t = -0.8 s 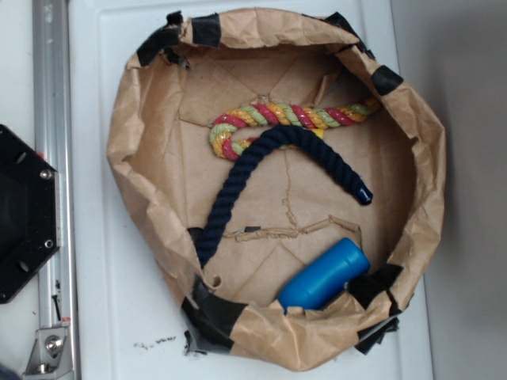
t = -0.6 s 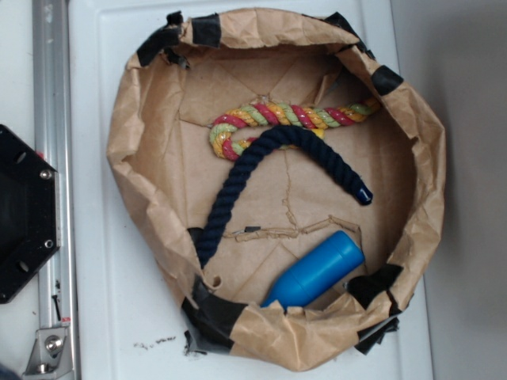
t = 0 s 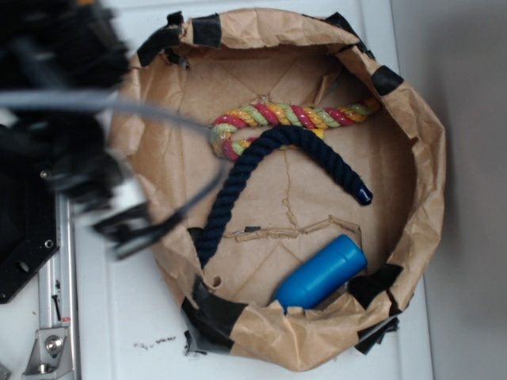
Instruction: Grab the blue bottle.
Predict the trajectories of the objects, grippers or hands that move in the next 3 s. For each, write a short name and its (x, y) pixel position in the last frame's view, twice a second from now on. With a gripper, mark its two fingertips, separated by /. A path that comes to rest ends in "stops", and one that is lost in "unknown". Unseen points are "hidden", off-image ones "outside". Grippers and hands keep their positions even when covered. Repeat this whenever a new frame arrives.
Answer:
blue bottle: (317, 275) (314, 275) (315, 273) (316, 270) (292, 247) (253, 186) (231, 123)
robot's right gripper: (93, 82)/(131, 169) (235, 126)/(303, 165) (258, 221)/(313, 267) (307, 235)/(357, 289) (294, 227)/(323, 278) (277, 129)/(303, 193) (274, 55)/(308, 131)

